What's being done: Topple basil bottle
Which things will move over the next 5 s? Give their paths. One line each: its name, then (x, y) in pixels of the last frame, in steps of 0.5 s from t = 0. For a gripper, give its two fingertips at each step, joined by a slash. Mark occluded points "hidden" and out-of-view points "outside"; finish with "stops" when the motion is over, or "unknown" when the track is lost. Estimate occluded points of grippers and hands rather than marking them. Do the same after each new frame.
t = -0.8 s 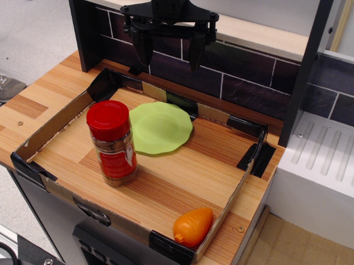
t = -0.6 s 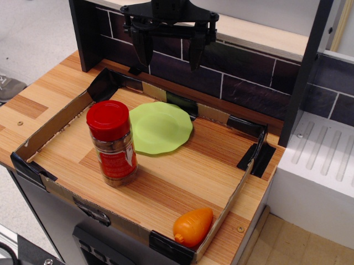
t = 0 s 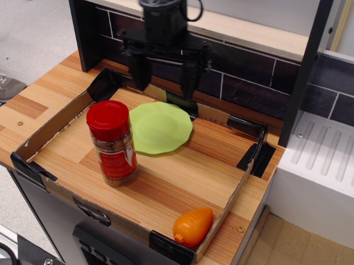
basil bottle with red cap: (113, 145) (113, 146) (111, 151) (110, 155) (111, 153) (116, 150) (126, 156) (137, 161) (138, 162) (131, 157) (103, 163)
black robot gripper: (142, 91)/(188, 99) (98, 105)/(146, 113) (89, 117)/(136, 131) (83, 127)/(129, 143) (84, 127)/(124, 140) (87, 129)/(132, 130) (98, 135)/(139, 124) (110, 141)/(146, 119) (107, 141)/(144, 117) (91, 140)/(125, 117) (62, 150)/(99, 129)

